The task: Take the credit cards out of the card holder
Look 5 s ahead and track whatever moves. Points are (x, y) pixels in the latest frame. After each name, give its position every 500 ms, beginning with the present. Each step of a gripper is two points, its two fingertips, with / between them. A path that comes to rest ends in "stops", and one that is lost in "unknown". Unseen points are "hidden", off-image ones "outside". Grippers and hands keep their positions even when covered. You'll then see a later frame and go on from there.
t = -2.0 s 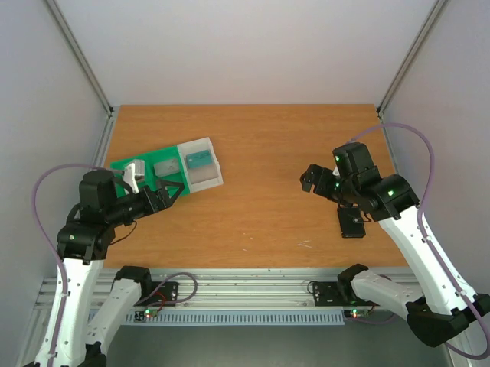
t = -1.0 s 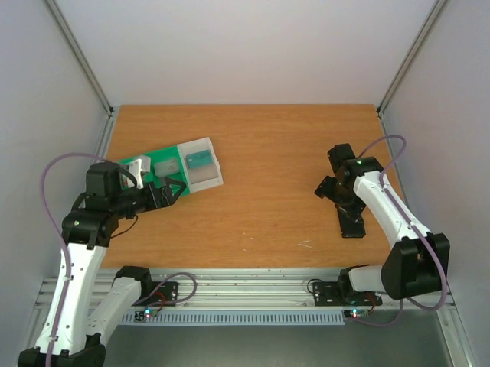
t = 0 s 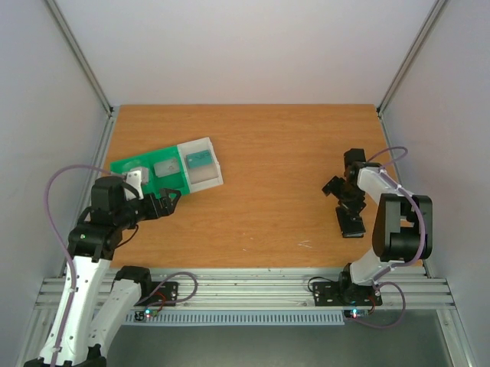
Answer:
black card holder: (351, 222) (333, 217) (322, 214) (317, 217) (309, 223) (306, 224) (293, 229) (284, 232) (283, 232) (269, 239) (265, 242)
robot's left gripper: (155, 197)/(180, 193) (154, 197)/(179, 192) (155, 197)/(180, 192) (155, 197)/(180, 192) (155, 197)/(181, 193) (164, 201)/(186, 197) (182, 209)/(202, 206) (194, 213)/(214, 212) (194, 215)/(214, 214) (194, 215)/(213, 214) (190, 214)/(210, 212)
robot's right gripper: (326, 196)/(346, 213) (289, 197)/(310, 211) (316, 192)/(335, 204) (313, 195)/(333, 207) (303, 205)/(322, 220) (301, 214)/(321, 226) (278, 225)/(299, 231) (275, 219)/(297, 220) (276, 226)/(297, 226) (261, 238)/(280, 236) (264, 235)/(271, 234)

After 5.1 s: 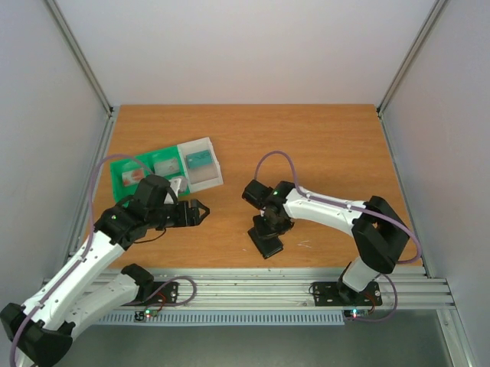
black card holder: (265, 242) (265, 242) (265, 242) (261, 235) (242, 219) (229, 217) (231, 221) (232, 226) (236, 230) (235, 231) (219, 235)
robot's left gripper: (189, 213)/(209, 211) (186, 212)/(206, 210) (185, 213)/(205, 211) (185, 214)/(206, 211) (203, 218)/(219, 213) (215, 215)/(227, 209) (219, 213)/(220, 213) (221, 218)/(222, 218) (209, 227)/(223, 222) (206, 226)/(223, 221) (205, 228)/(222, 223)
robot's right gripper: (265, 235)/(271, 233) (264, 236)/(270, 234) (267, 235)/(269, 234) (266, 227)/(266, 227) (248, 213)/(248, 213) (236, 212)/(236, 212) (237, 215)/(237, 215) (244, 220)/(244, 220) (246, 223)/(246, 223) (240, 223)/(240, 223) (227, 220)/(227, 220)

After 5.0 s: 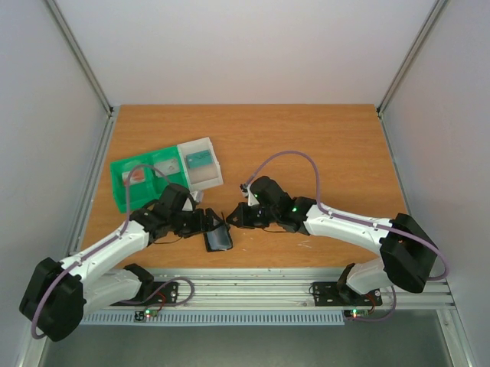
black card holder: (218, 236) (227, 234) (227, 235) stops
robot's left gripper: (205, 227)/(222, 222) (199, 232)/(216, 227) (199, 234)/(214, 229) (204, 237)/(216, 232) (197, 243)/(208, 238) (199, 243)/(207, 239) (199, 242)/(207, 237) (197, 240)/(205, 235) (197, 240)/(205, 235) (200, 239)/(208, 234) (208, 228)/(217, 222)
robot's right gripper: (227, 220)/(227, 220) (247, 228)/(247, 228) (251, 227)/(258, 227) (231, 225)/(242, 225) (239, 231)/(247, 231) (242, 227)/(252, 226) (219, 233)/(234, 231) (216, 237)/(235, 234) (221, 235)/(233, 233) (224, 235)/(231, 235) (225, 237)/(232, 237)

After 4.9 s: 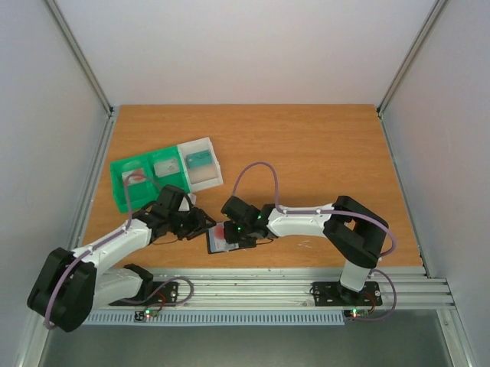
robot's left gripper: (207, 229)/(215, 223) (214, 224)/(222, 217) (220, 222)/(228, 215) (228, 224)/(237, 217) (235, 225)/(243, 218) (237, 223)/(246, 216) (222, 220)/(233, 213) (207, 231)/(215, 227) (206, 234)/(211, 232) (207, 237)/(211, 236) (206, 238)/(210, 236)
robot's right gripper: (225, 237)/(232, 236) (225, 237)/(231, 236) (223, 235)/(232, 234) (226, 232)/(239, 231) (233, 232)/(242, 231) (228, 237)/(235, 235) (237, 239)/(242, 239) (239, 241)/(244, 241) (231, 234)/(235, 234) (226, 235)/(231, 235) (228, 235)/(229, 235)

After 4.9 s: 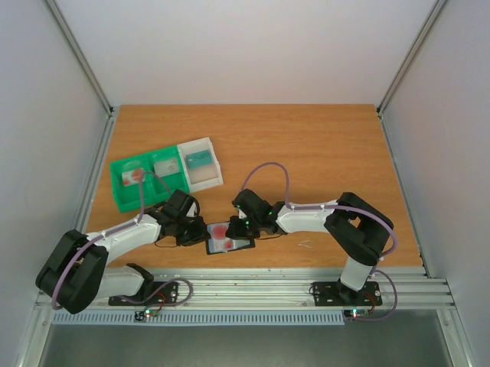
white card with red circles: (222, 237) (226, 236) (227, 236) (230, 233) (244, 229) (241, 216) (231, 210) (231, 211) (233, 222) (234, 234) (233, 242)
robot's left gripper: (206, 238)/(210, 236) (206, 238)/(210, 236) (208, 237)/(211, 236) (208, 237)/(212, 236) (209, 236)/(214, 234) (210, 225)/(222, 218) (219, 211)/(226, 204) (224, 206)/(224, 206) (227, 213)/(227, 213) (229, 228)/(229, 228) (228, 234)/(228, 234)
robot's right gripper: (226, 235)/(229, 235) (233, 235)/(233, 235) (230, 234)/(234, 234) (236, 230)/(236, 230) (249, 226)/(249, 226) (248, 215)/(248, 215) (239, 208)/(239, 208) (239, 212)/(240, 212) (245, 211)/(252, 208) (237, 223)/(244, 218) (238, 228)/(239, 227)

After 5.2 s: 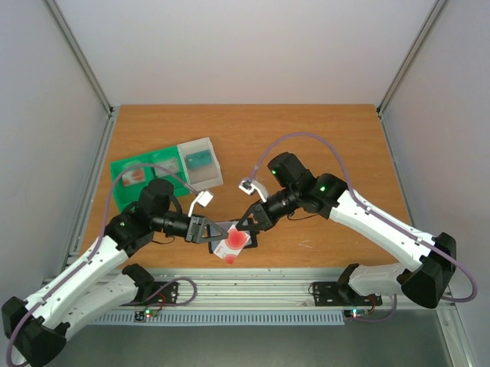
white card with red circles: (233, 243) (230, 246) (227, 247) (226, 224) (224, 202) (222, 183) (220, 182) (204, 170) (182, 157) (148, 157) (129, 162)
robot's left gripper: (227, 235)/(227, 235) (225, 237)/(225, 237) (223, 234)/(225, 236) (205, 214)/(220, 213) (197, 206)/(208, 198) (207, 196)/(209, 190) (207, 191)/(207, 191) (192, 176)/(192, 176) (171, 161)/(171, 161) (132, 157)/(132, 157) (114, 162)/(114, 162)
robot's right gripper: (237, 228)/(237, 228) (234, 230)/(235, 230) (232, 231)/(232, 231) (235, 209)/(235, 209) (239, 184)/(239, 184) (239, 175)/(239, 175) (237, 178)/(237, 179) (239, 184)/(243, 194) (238, 192)/(244, 202) (241, 197)/(247, 206) (243, 198)/(250, 207)

